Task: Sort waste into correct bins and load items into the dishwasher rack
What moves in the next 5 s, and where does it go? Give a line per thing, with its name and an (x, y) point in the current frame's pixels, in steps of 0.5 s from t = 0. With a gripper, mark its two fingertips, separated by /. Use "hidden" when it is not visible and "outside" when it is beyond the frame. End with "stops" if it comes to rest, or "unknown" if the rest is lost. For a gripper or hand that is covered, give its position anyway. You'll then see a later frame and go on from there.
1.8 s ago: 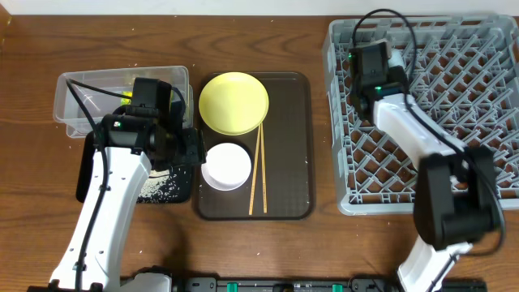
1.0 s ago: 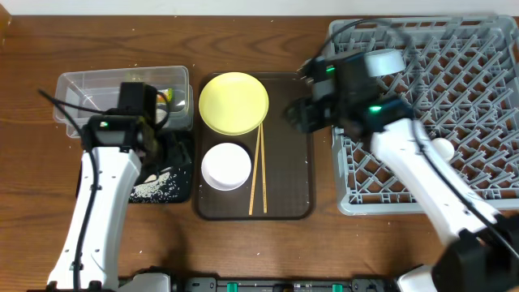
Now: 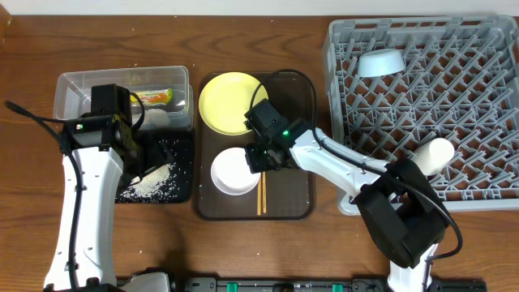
pale pink bowl: (235, 171) (268, 127) (330, 80) (398, 66) (433, 73) (439, 83) (429, 89) (410, 99) hidden hidden (397, 107)
robot's right gripper: (254, 163)/(254, 162) (261, 145)/(261, 145) (369, 69)/(369, 69) (425, 51)/(425, 51) (449, 63)/(449, 63) (458, 70)/(458, 70) (438, 77)/(438, 77) (399, 94)/(407, 90) (367, 96)/(394, 90) (284, 81)/(307, 72) (254, 96)/(272, 93)

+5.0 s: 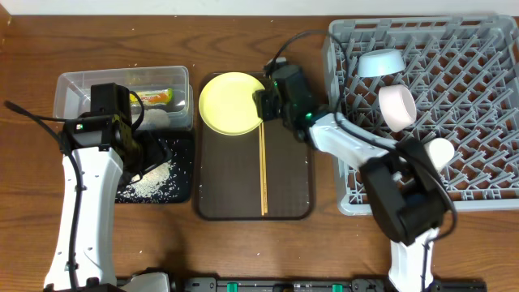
yellow plate: (234, 103) (244, 99) (255, 94) (305, 71) (353, 58) (360, 66) (361, 68) (366, 67) (366, 67) (360, 67) (354, 69)
robot's right gripper: (254, 96)/(272, 93) (265, 103)/(266, 103) (272, 95)/(272, 95) (348, 50)/(348, 50) (411, 26)/(411, 26) (393, 47)/(393, 47) (376, 40)/(404, 35) (413, 47)/(413, 47) (423, 58)/(423, 58) (390, 58)/(390, 58) (384, 59)/(385, 59)

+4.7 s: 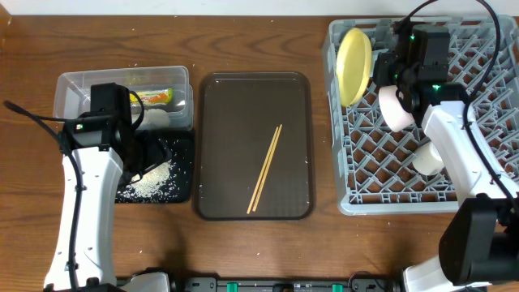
wooden chopstick: (268, 168) (268, 168) (268, 168) (268, 168) (268, 168) (268, 168) (269, 168) (271, 169) (276, 170) (283, 170) (301, 158)
robot's right gripper: (384, 56)/(384, 56) (390, 65)/(397, 65) (319, 114)/(340, 109) (260, 167)/(281, 163) (261, 185)/(279, 185) (275, 184)/(288, 184) (263, 170)/(276, 171) (263, 169)/(276, 169) (275, 175)/(288, 175) (282, 175)/(284, 175) (297, 169)/(297, 169)

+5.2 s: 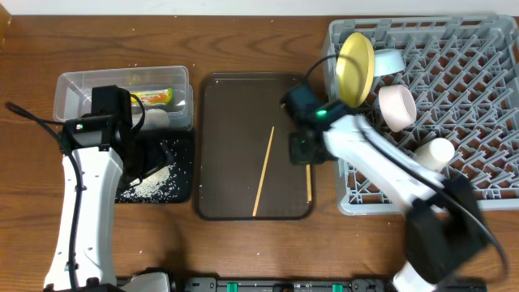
wooden chopstick: (264, 171) (264, 171) (264, 171) (264, 171) (264, 171) (267, 171) (276, 171) (292, 163) (322, 141) (359, 150) (356, 154)
wooden chopstick: (307, 154) (348, 149) (348, 156) stops
robot's right gripper: (308, 156)/(308, 156) (349, 148)/(349, 148) (350, 146)/(354, 146) (342, 138)/(352, 137) (270, 132)/(287, 129) (260, 166)/(273, 164) (275, 170)/(282, 169) (284, 167)/(284, 167) (322, 131)/(322, 131) (361, 143)/(361, 143) (351, 142)/(362, 141)

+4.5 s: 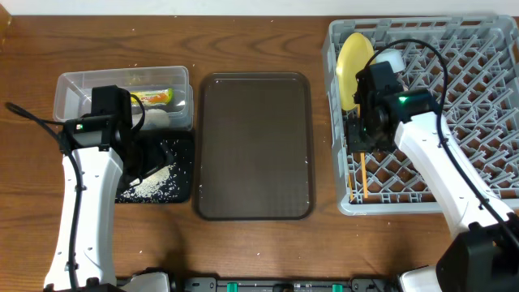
wooden chopstick: (362, 151) (356, 154) stops
robot's left gripper: (129, 183)/(164, 162) (129, 183)/(164, 162) (155, 164)/(192, 153) (163, 180)/(205, 176) (147, 192)/(193, 194) (142, 199)/(189, 202) stops
robot's right gripper: (360, 143)/(361, 143) (351, 142)/(362, 141) (339, 123)/(368, 122) (350, 140)/(391, 140) (371, 174)/(417, 169) (375, 200)/(421, 195) (375, 211)/(420, 207) (380, 192)/(428, 187) (386, 161)/(433, 160) (382, 165)/(427, 165) (382, 165)/(427, 165)

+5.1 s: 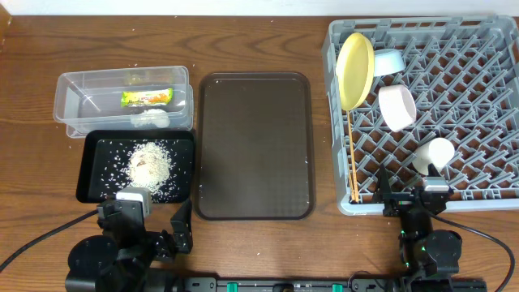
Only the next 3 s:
robot's left gripper: (142, 199)/(189, 202) (143, 201)/(190, 204) (145, 191)/(189, 191) (145, 159)/(188, 160) (146, 167)/(187, 165) stops

